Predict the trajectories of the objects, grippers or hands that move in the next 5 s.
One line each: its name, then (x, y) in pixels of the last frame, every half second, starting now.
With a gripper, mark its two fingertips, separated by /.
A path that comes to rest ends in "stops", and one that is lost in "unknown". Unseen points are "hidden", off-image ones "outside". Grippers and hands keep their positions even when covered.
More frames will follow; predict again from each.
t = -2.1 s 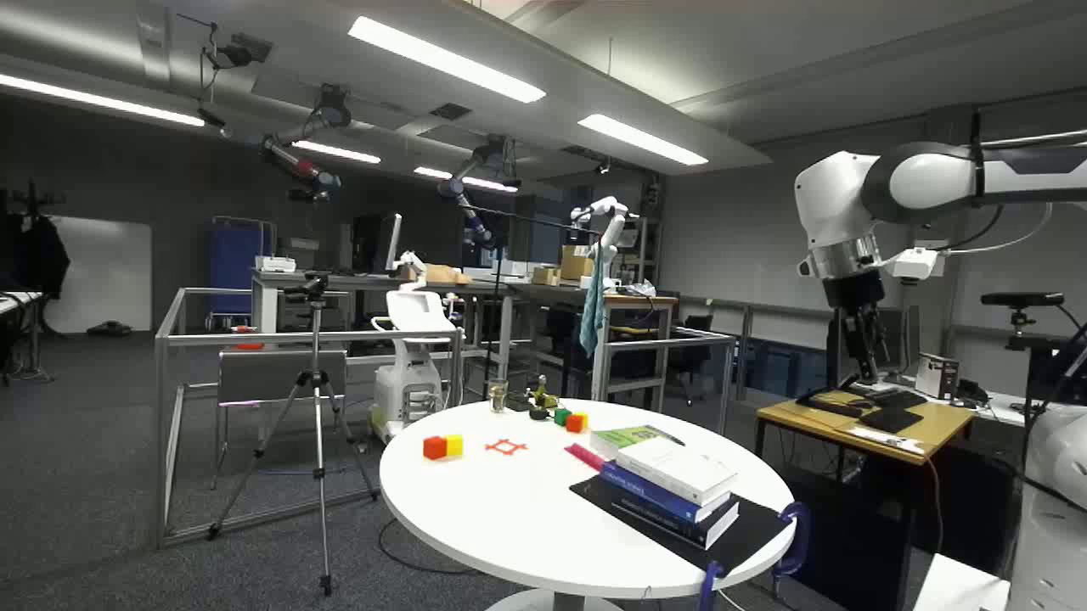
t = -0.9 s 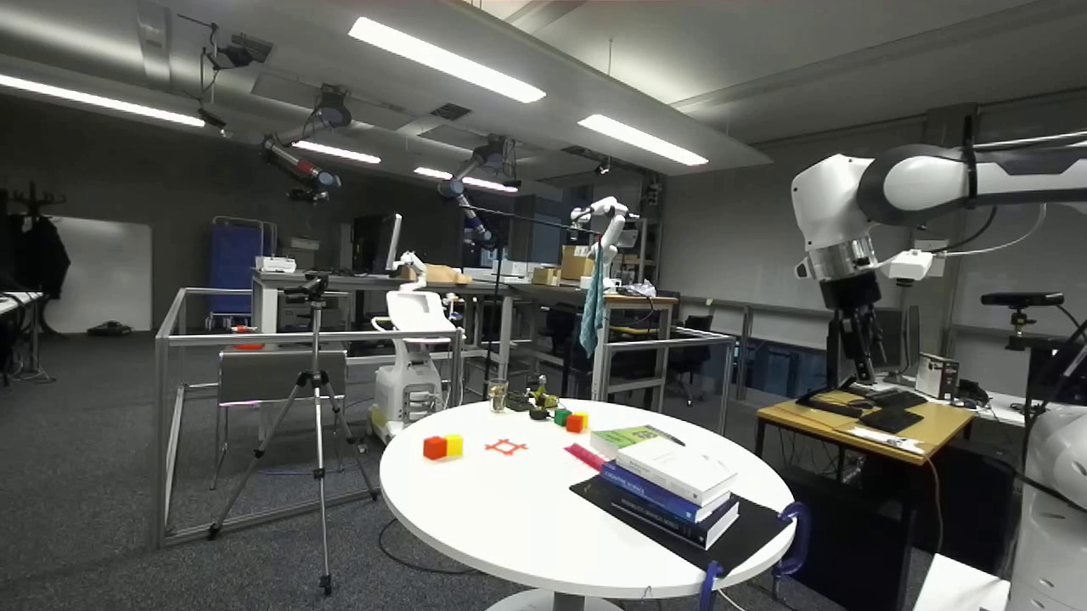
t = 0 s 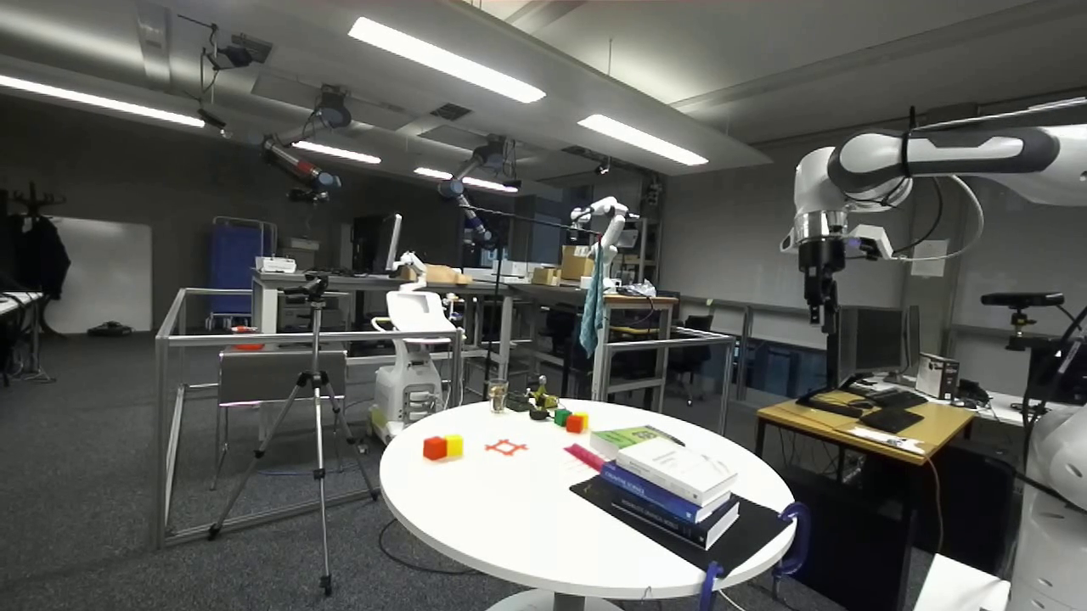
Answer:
gripper: (827, 334)/(816, 328) (811, 315)/(802, 303) (788, 310)/(779, 291) (777, 308)/(769, 285) (771, 313)/(763, 288) (769, 329)/(757, 305) (769, 347)/(755, 325) (770, 375)/(752, 354) (772, 395)/(754, 376) stops

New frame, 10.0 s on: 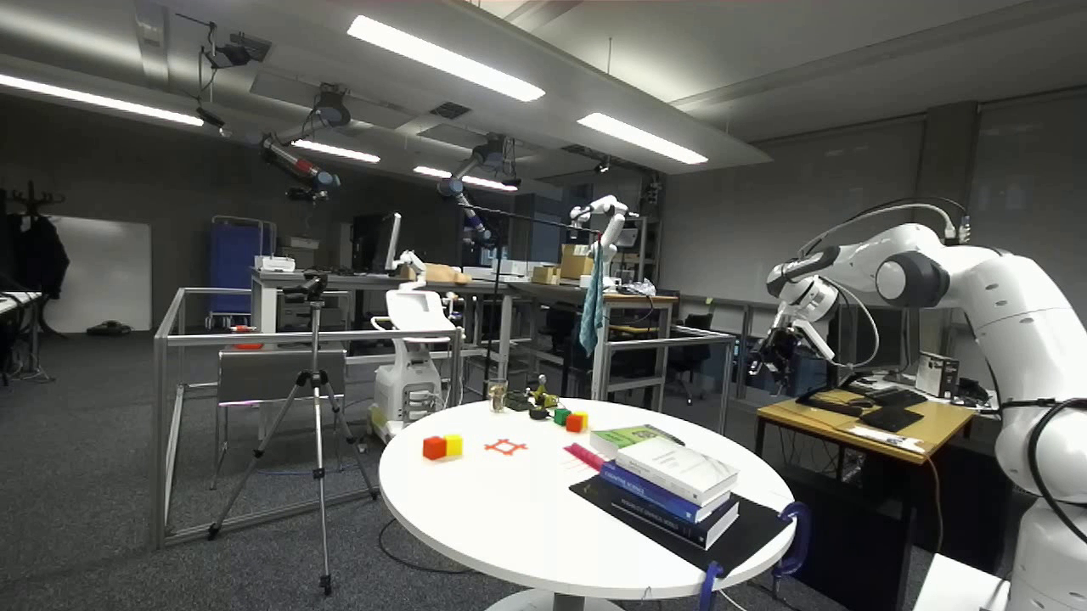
gripper: (774, 396)/(755, 377) (774, 396)/(755, 377) (774, 396)/(755, 377) (774, 396)/(755, 377) (774, 396)/(755, 377) (774, 396)/(755, 377) (774, 396)/(755, 377) (774, 396)/(755, 377) (774, 396)/(755, 377) (765, 398)/(747, 377) (747, 409)/(731, 385)

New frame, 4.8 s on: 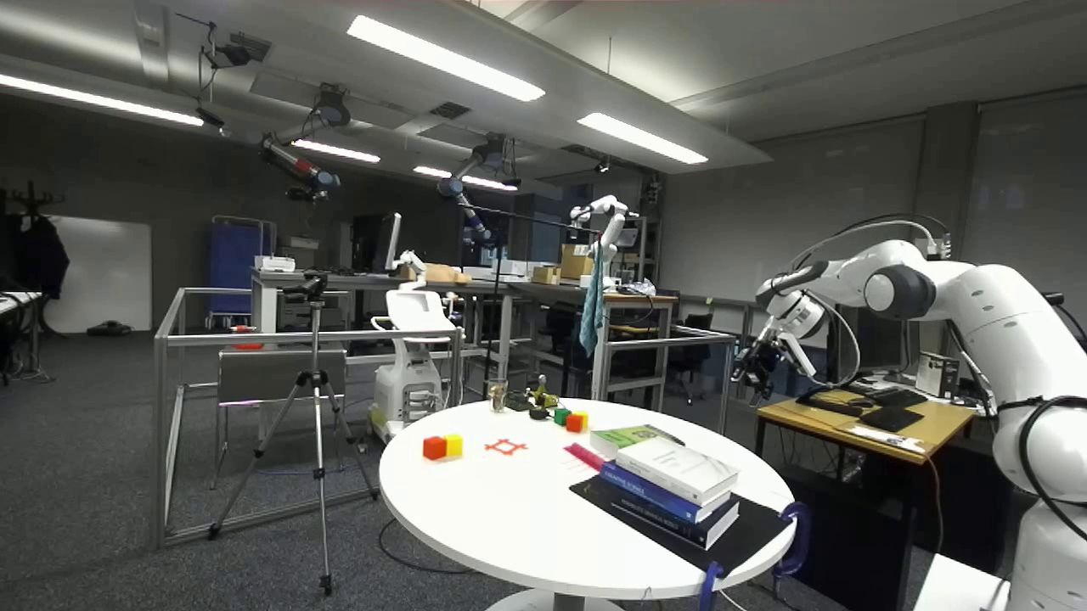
gripper: (753, 406)/(736, 384) (740, 411)/(727, 387) (740, 415)/(727, 390) (740, 415)/(727, 390) (740, 417)/(728, 392) (746, 418)/(735, 392) (734, 418)/(728, 390) (723, 433)/(719, 403) (716, 449)/(712, 419) (704, 467)/(701, 438) (704, 466)/(701, 438)

